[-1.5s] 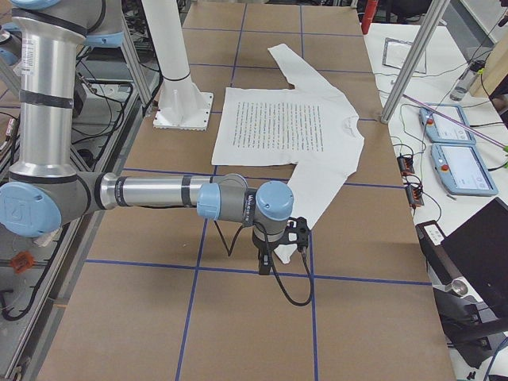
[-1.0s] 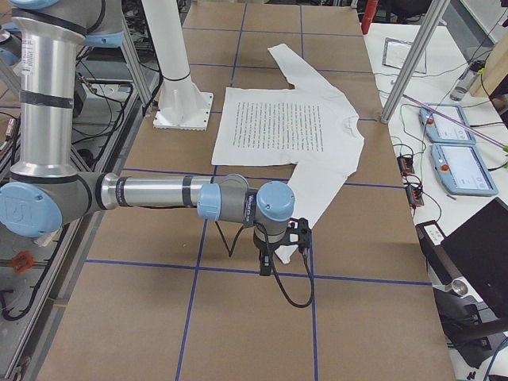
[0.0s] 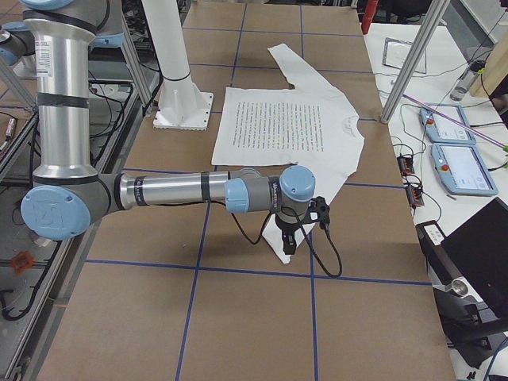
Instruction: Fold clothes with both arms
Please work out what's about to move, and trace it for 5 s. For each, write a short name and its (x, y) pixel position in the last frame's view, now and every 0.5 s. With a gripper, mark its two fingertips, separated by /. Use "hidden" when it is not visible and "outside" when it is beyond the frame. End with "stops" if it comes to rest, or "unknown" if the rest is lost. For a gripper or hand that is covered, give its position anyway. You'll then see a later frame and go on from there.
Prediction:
white long-sleeve printed shirt: (297, 139) (297, 139) (297, 139) (297, 139) (297, 139) (297, 139) (297, 139) (297, 139) (297, 138) (296, 133) (294, 126)
robot's right gripper: (283, 223)/(287, 249) (286, 220)/(289, 243) (285, 219)/(286, 240) (285, 227)/(285, 247) (282, 227)/(283, 245) (280, 228)/(280, 246) (278, 231)/(278, 249) (277, 237)/(277, 240) (276, 233)/(276, 234) (294, 188)/(294, 189) (327, 113)/(327, 114)

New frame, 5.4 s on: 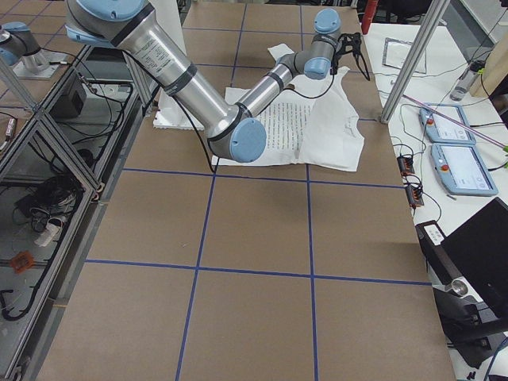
robot's left gripper: outside outside outside outside outside outside (295, 9)/(295, 15) (284, 27)/(286, 33) (279, 35)/(281, 42) (276, 42)/(278, 48) (275, 44)/(277, 50)
robot's right gripper: (336, 70)/(336, 71) (318, 77)/(318, 77) (305, 76)/(305, 76) (301, 81)/(301, 81) (297, 80)/(297, 87) (296, 75)/(296, 90) (302, 84)/(302, 96) (308, 104)/(311, 118) (310, 122)/(315, 138) stops

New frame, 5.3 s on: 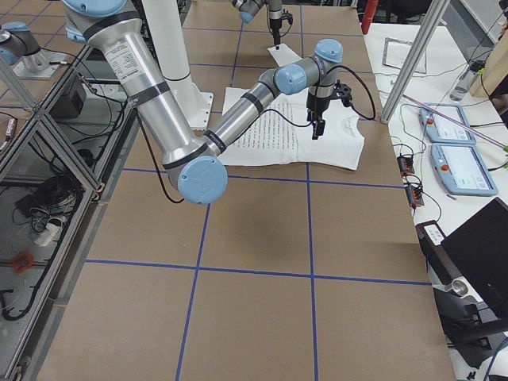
robot's left gripper: (276, 45)/(277, 50) (276, 47)/(276, 50) (276, 49)/(276, 49) (276, 46)/(276, 47) (289, 49)/(289, 49) (307, 52)/(307, 52) (329, 60)/(330, 60) (320, 76)/(321, 76) (313, 98)/(313, 98) (297, 123)/(297, 123) (292, 127)/(297, 128)
robot's right gripper: (309, 122)/(314, 139) (309, 122)/(314, 139) (309, 122)/(315, 139) (308, 126)/(313, 144) (296, 140)/(300, 157) (290, 146)/(294, 164) (286, 154)/(290, 172) (285, 161)/(289, 180) stops

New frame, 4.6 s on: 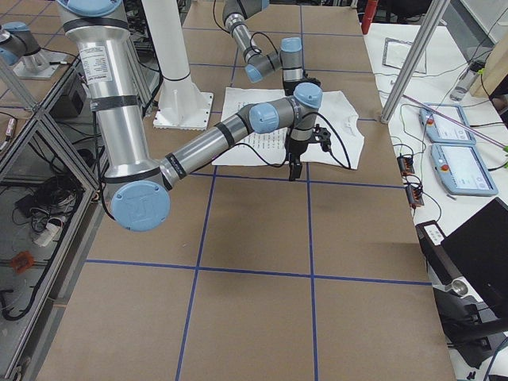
robot's left gripper: (296, 126)/(296, 126) (291, 125)/(298, 127) (289, 119)/(296, 122) (276, 90)/(278, 96) (263, 66)/(263, 73) (259, 64)/(258, 71) (258, 64)/(257, 72) (257, 65)/(257, 72) (257, 65)/(256, 72) (257, 65)/(256, 72) (247, 68)/(248, 75)
robot's right gripper: (288, 161)/(291, 180) (288, 160)/(292, 178) (288, 149)/(291, 168) (273, 136)/(273, 155) (247, 137)/(244, 153) (228, 148)/(225, 163) (219, 153)/(217, 167) (218, 155)/(216, 166) (218, 158)/(216, 165) (217, 161)/(217, 161) (217, 155)/(217, 156)

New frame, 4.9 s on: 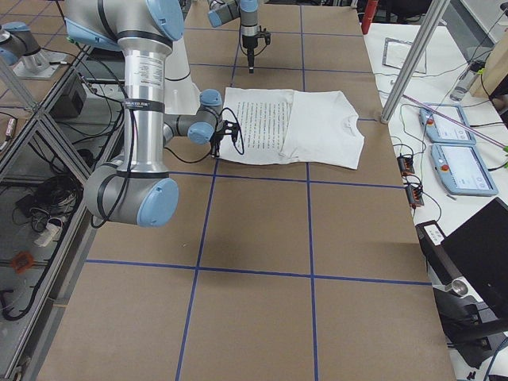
white long-sleeve printed shirt: (290, 128) (290, 128) (290, 128) (291, 128) (291, 128) (291, 128) (290, 127) (287, 123) (283, 120) (272, 117) (267, 117)
robot's left gripper: (251, 66)/(252, 74) (234, 75)/(234, 82) (228, 84)/(228, 92) (230, 86)/(230, 93) (230, 88)/(229, 93) (229, 89)/(229, 93) (229, 91)/(229, 91) (227, 82)/(227, 82) (224, 69)/(224, 69) (212, 56)/(212, 56) (211, 54)/(211, 54)
robot's right gripper: (217, 157)/(217, 157) (218, 154)/(218, 154) (219, 153)/(219, 153) (220, 152)/(220, 153) (221, 152)/(221, 153) (221, 152)/(221, 152) (221, 152)/(221, 153) (223, 147)/(223, 147) (216, 137)/(216, 138) (197, 124)/(196, 125) (206, 119)/(206, 119)

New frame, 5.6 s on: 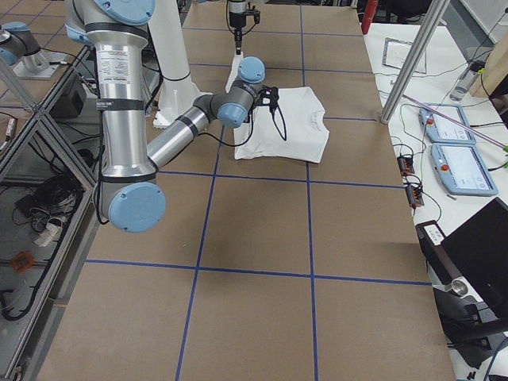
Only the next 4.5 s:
white long-sleeve printed shirt: (276, 118) (281, 119) (287, 119) (292, 120) stops
robot's left gripper: (239, 54)/(239, 54) (268, 51)/(268, 51) (292, 59)/(292, 59) (306, 68)/(306, 68) (310, 74)/(310, 75) (311, 76)/(311, 76) (311, 76)/(311, 77) (310, 74)/(312, 78) (307, 65)/(310, 72) (303, 59)/(306, 66)
robot's right gripper: (247, 116)/(247, 117) (278, 116)/(277, 117) (303, 122)/(303, 123) (321, 131)/(321, 132) (326, 138)/(326, 139) (325, 141)/(325, 141) (322, 137)/(322, 138) (320, 131)/(321, 143) (311, 127)/(312, 146) (287, 136)/(285, 155)

